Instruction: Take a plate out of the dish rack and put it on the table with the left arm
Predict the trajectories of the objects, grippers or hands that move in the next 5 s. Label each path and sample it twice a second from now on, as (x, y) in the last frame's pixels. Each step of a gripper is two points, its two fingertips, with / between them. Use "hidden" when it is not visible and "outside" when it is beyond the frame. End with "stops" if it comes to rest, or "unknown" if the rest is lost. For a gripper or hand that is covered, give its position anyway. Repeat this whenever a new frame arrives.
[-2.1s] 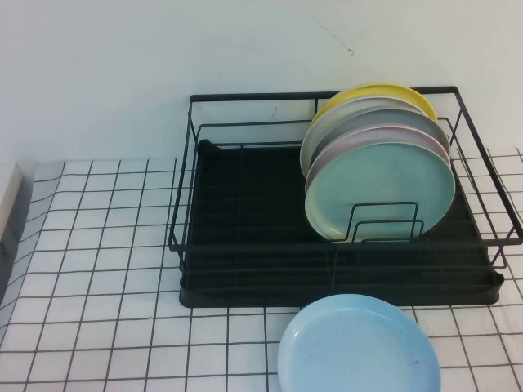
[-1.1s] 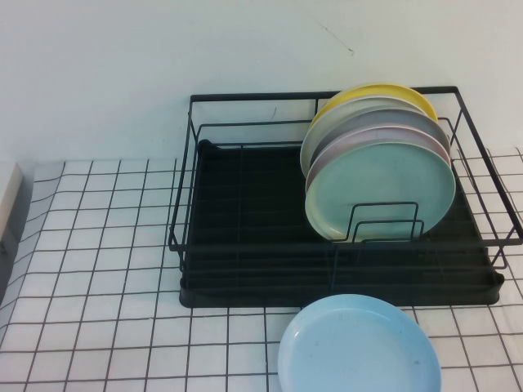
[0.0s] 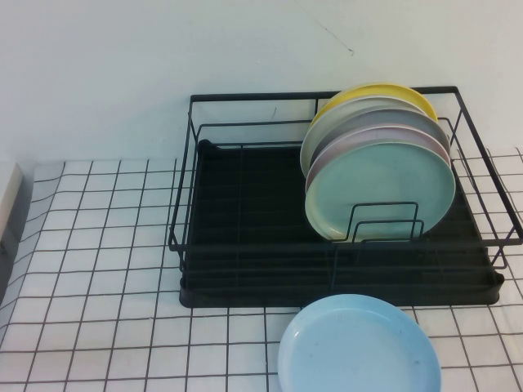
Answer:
teal plate: (380, 193) (380, 193) (380, 193) (380, 193) (380, 193) (380, 193) (381, 196) (379, 194) (380, 197) (391, 164) (371, 130)
robot's left gripper: outside outside outside (109, 146)/(109, 146) (296, 130)/(297, 131) (359, 151)/(371, 184) (365, 146)/(375, 172) (362, 136)/(373, 161) (357, 153)/(365, 168) (361, 129)/(365, 135) outside/(377, 7)

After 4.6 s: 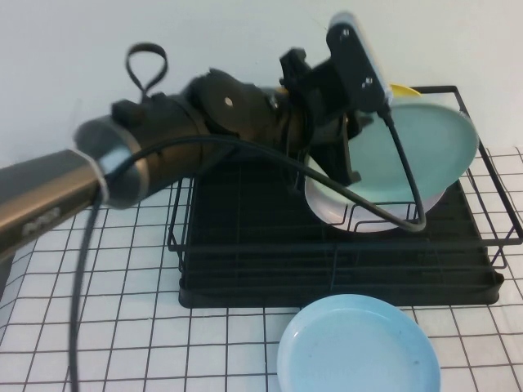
teal plate: (393, 155) (365, 124) (342, 192) (333, 320) (344, 329) (345, 339) (347, 344) (365, 351) (375, 357) (375, 364) (375, 364)
light blue plate: (359, 360) (359, 360) (359, 360) (359, 360) (359, 360) (359, 360) (359, 360) (363, 362) (373, 365) hidden hidden
robot's left gripper: (364, 109)/(368, 116) outside (272, 171)/(279, 175) (271, 300)/(278, 300) (288, 316)/(295, 315) (289, 327)/(295, 326) (290, 325)/(300, 323) (291, 325)/(323, 324) (301, 335)/(303, 336) (287, 314)/(291, 315) (223, 197)/(223, 197)

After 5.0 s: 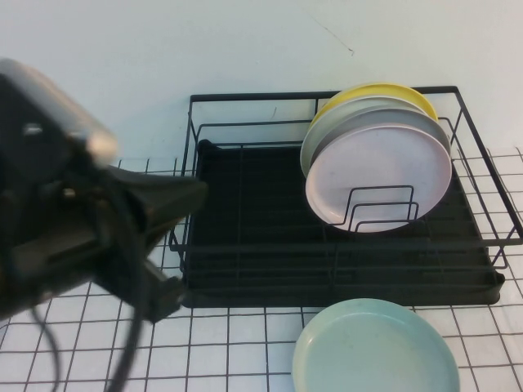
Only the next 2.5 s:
robot's left gripper: (223, 197)/(223, 197) (193, 179)/(194, 179) (18, 299)/(18, 299) (29, 379)/(30, 379) outside outside

